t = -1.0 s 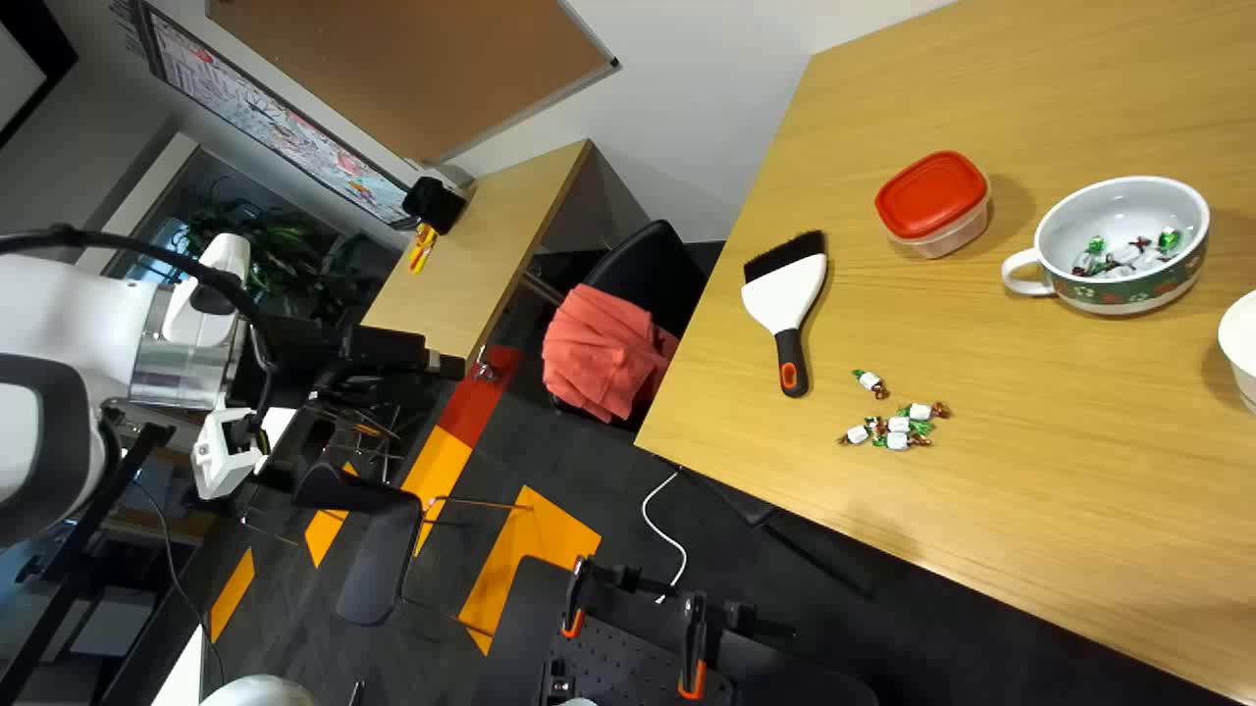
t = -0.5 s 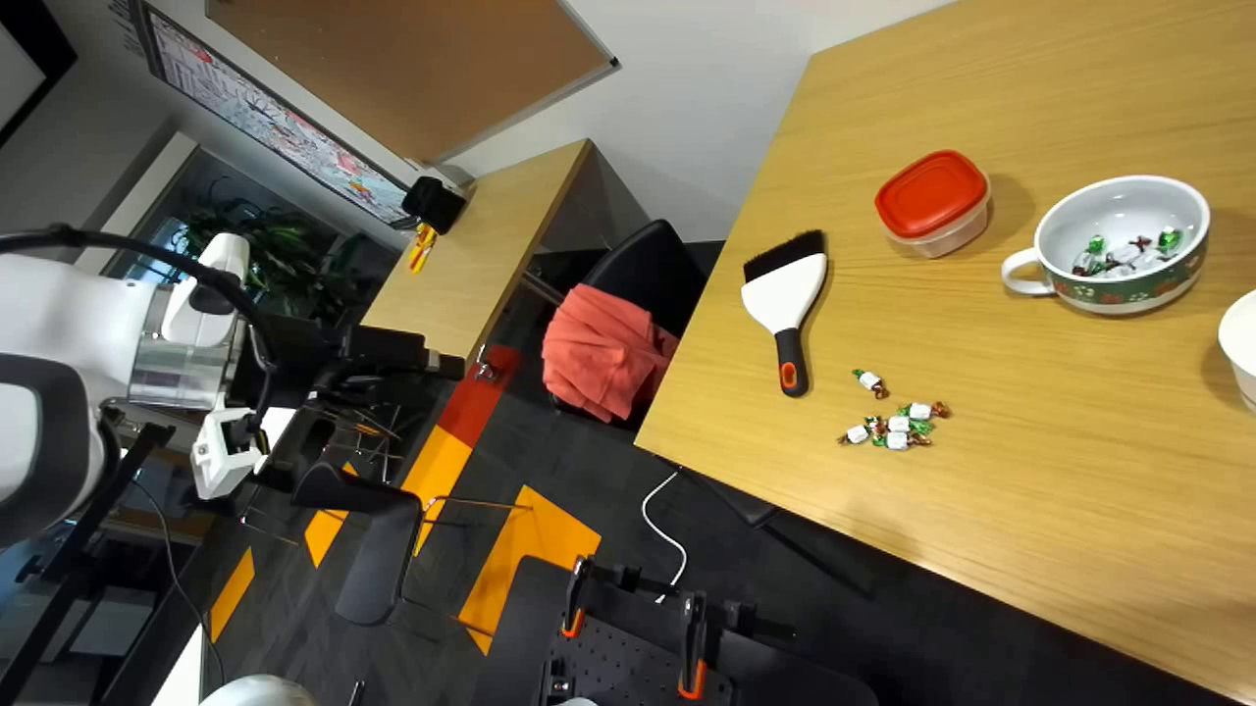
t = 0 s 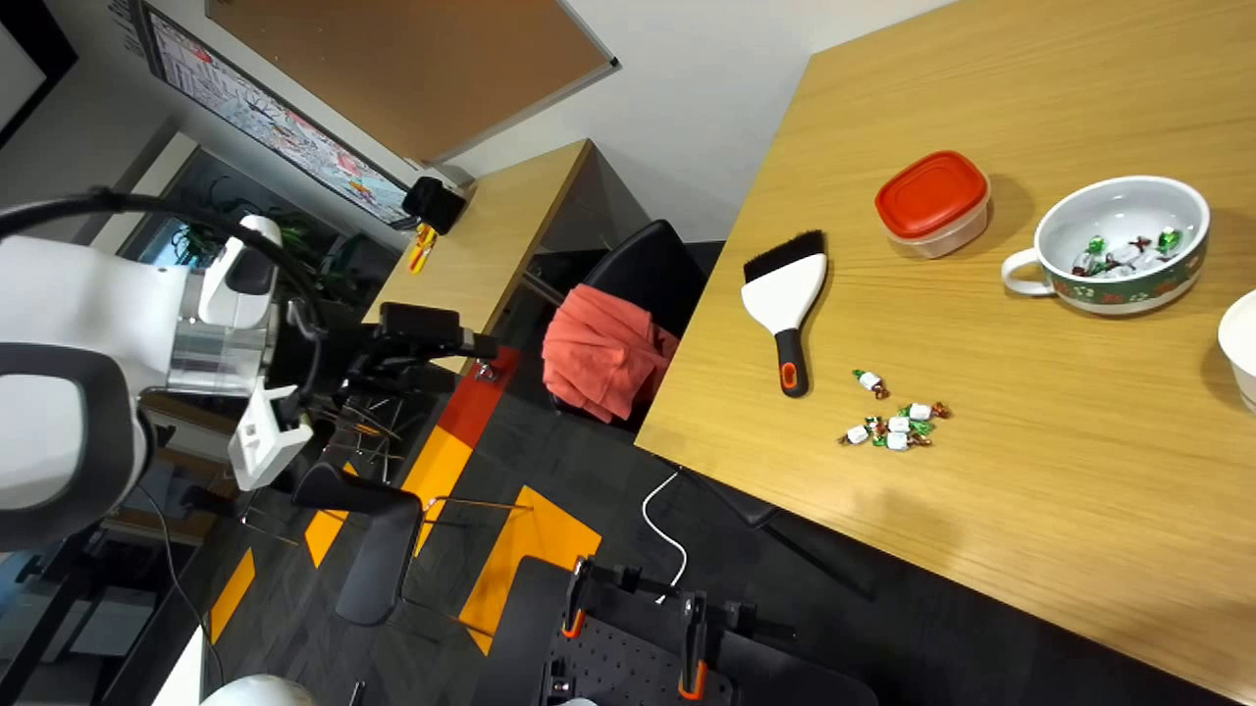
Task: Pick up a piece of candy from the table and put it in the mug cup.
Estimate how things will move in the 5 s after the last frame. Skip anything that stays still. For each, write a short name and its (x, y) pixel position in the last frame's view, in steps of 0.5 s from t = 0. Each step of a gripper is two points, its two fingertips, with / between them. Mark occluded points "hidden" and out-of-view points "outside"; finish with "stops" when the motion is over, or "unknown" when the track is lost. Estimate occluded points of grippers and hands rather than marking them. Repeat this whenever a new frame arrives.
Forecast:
gripper: (493, 345)/(454, 378) (609, 364)/(553, 402) (653, 373)/(593, 412) (674, 364)/(614, 403) (761, 366)/(701, 405) (840, 352)/(775, 393) (859, 347)/(793, 390) (857, 350)/(794, 390) (879, 356)/(817, 390) (896, 357)/(835, 388) (893, 363)/(854, 382)

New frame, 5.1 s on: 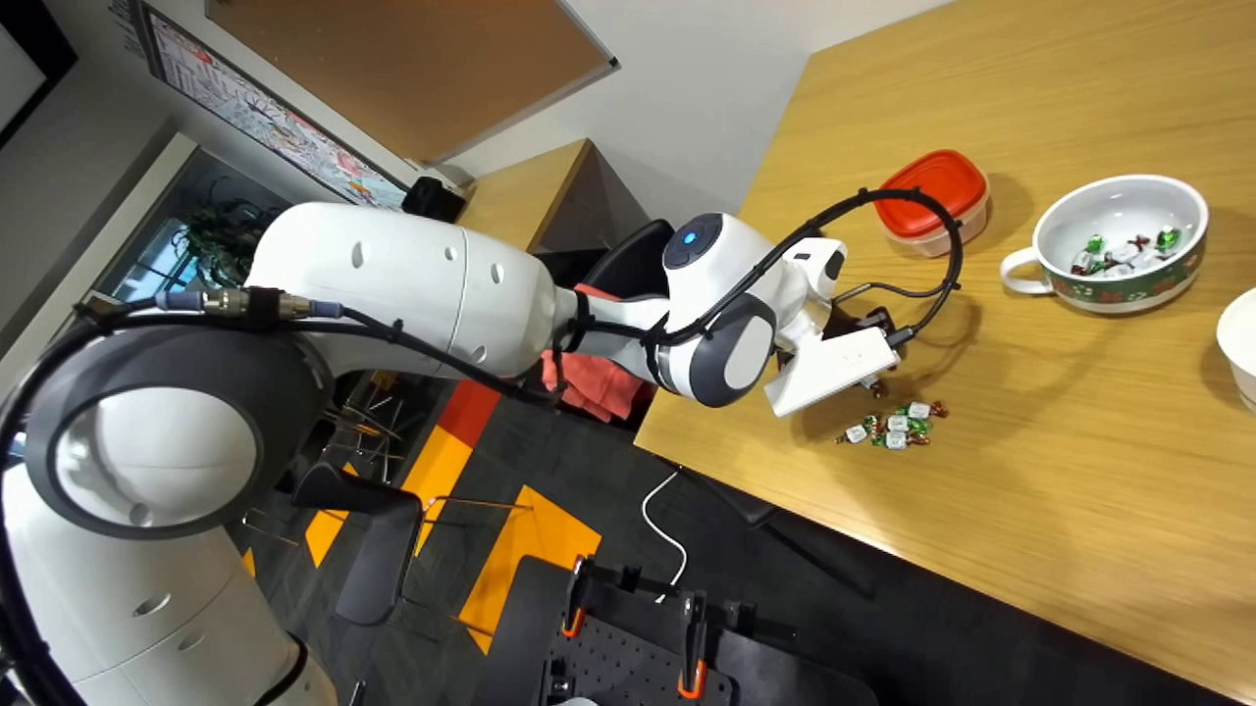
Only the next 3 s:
wrapped candy: (869, 382) (879, 380) (899, 367) (922, 337) hidden (1074, 208) (1113, 212)
gripper: (890, 363)/(856, 380) (876, 366)/(872, 367) (896, 346)/(894, 347) (958, 265)/(956, 266) (1025, 185)/(1022, 186) (1095, 186)/(1093, 186) (1140, 206)/(1086, 202)

